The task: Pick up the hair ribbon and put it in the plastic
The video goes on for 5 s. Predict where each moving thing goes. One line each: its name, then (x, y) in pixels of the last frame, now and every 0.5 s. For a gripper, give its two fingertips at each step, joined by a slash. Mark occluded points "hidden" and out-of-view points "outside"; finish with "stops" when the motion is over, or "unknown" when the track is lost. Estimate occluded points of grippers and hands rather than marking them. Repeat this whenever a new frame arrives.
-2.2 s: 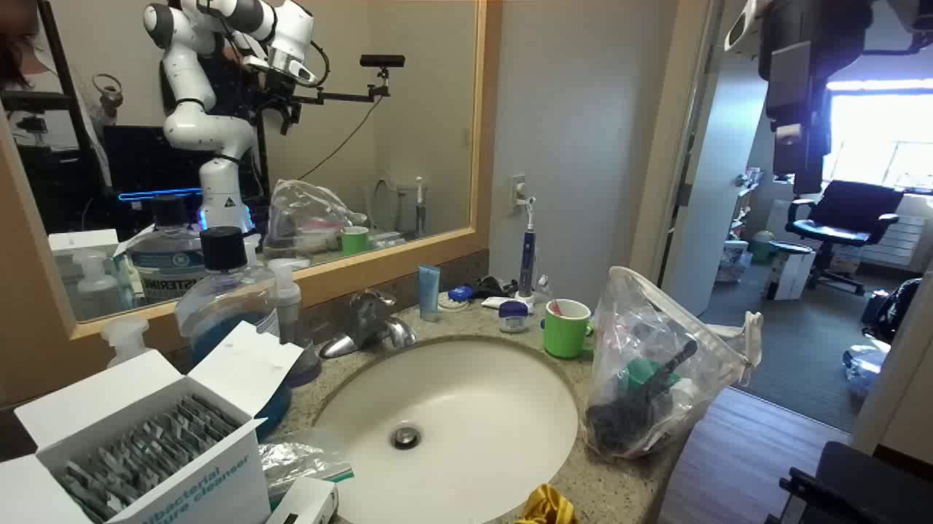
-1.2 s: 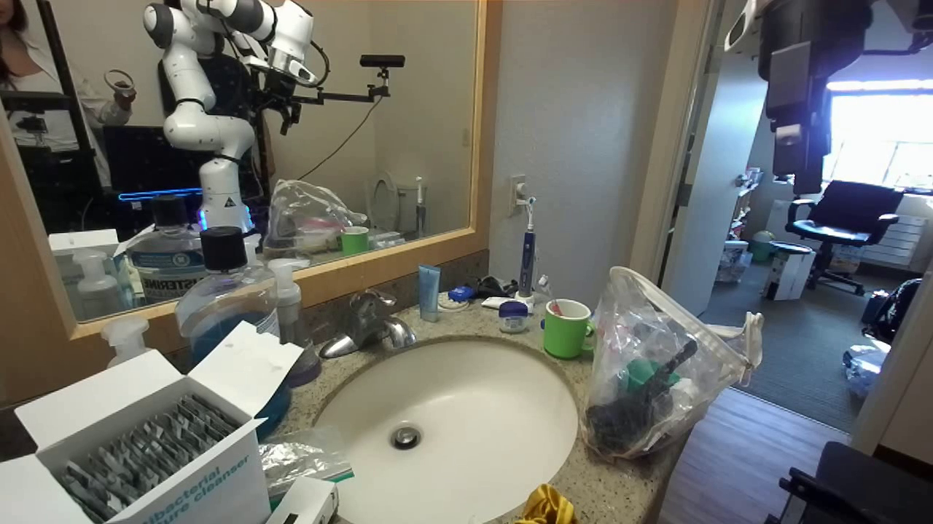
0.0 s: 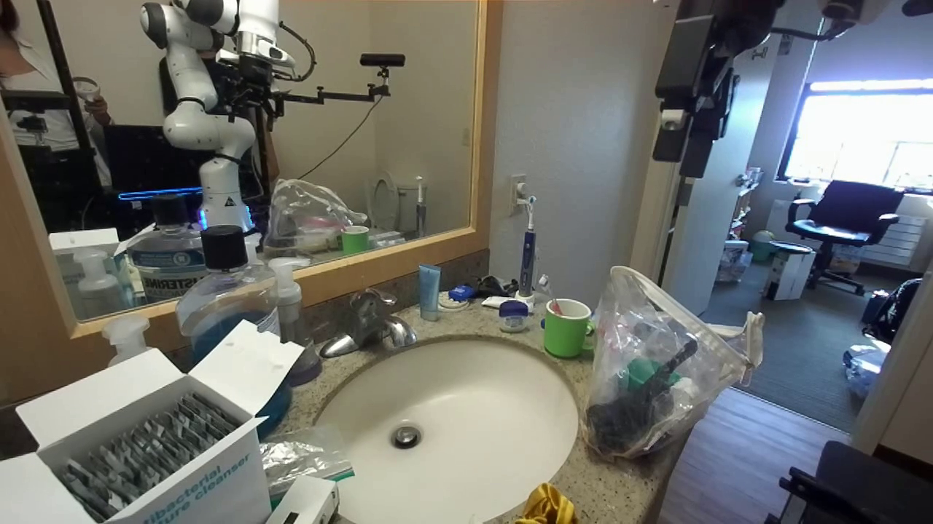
gripper: (686, 176)/(664, 161) (649, 214)/(627, 212) (632, 257)/(614, 271) (606, 304)/(585, 328) (592, 333)/(568, 362) (598, 349)/(575, 382) (594, 347)/(572, 377) (589, 374)/(570, 412) (573, 413)/(551, 459) (583, 454)/(566, 512) (583, 471)/outside

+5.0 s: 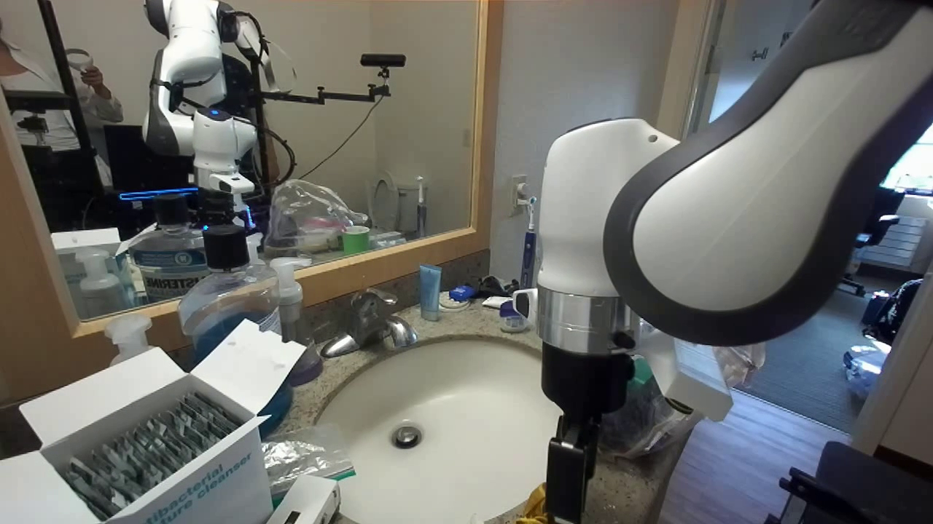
yellow hair scrunchie: (547, 517) (547, 517) (547, 517) (542, 514) (538, 510) (532, 502) (518, 472) (511, 434) (519, 379) (527, 324) (544, 288)
gripper: (583, 471)/outside (584, 472)/outside (579, 466)/outside (565, 475)/outside (558, 490)/outside (544, 501)/(542, 515) (526, 487)/(525, 490) (508, 414)/(508, 417) (506, 355)/(505, 357) (531, 304)/(529, 306) (549, 284)/(547, 285)

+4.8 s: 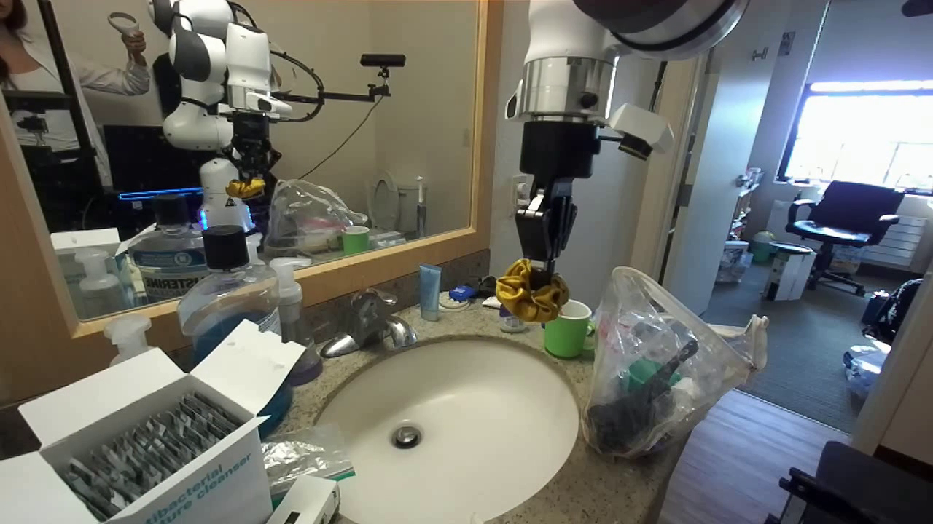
yellow hair scrunchie: (532, 291) (562, 284) (604, 274) (647, 249) (681, 245) (682, 255) (682, 266) (681, 277) (675, 291) (669, 302) (663, 320)
gripper: (539, 289)/(538, 290) (568, 283)/(567, 284) (610, 274)/(608, 274) (653, 249)/(651, 249) (688, 246)/(686, 246) (691, 254)/(690, 254) (700, 277)/(698, 277) (702, 278)/(700, 278) (685, 294)/(683, 294) (679, 305)/(677, 305) (677, 317)/(673, 317)

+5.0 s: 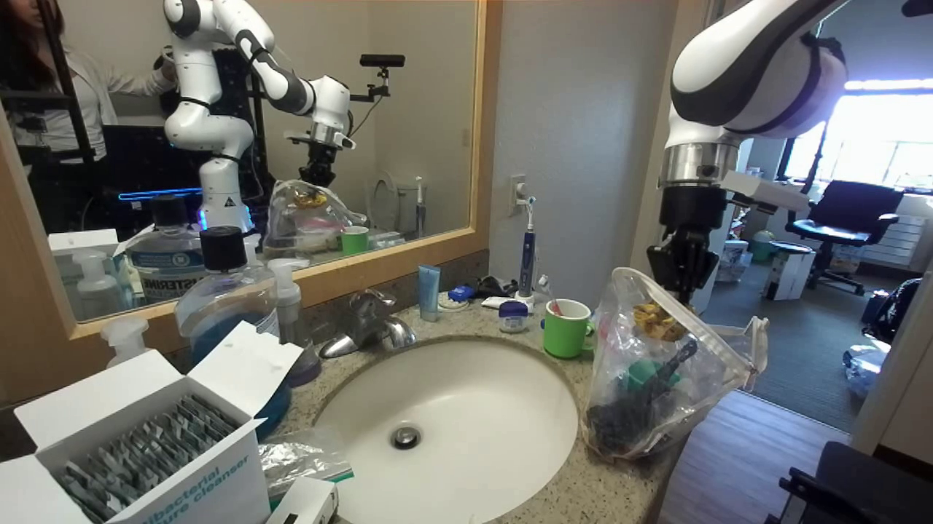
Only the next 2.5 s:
yellow hair scrunchie: (663, 320) (658, 357) stops
gripper: (677, 317)/(673, 317) (684, 307)/(661, 308) (694, 282)/(661, 282) (686, 260)/(658, 263) (653, 237)/(636, 246) (648, 239)/(632, 250)

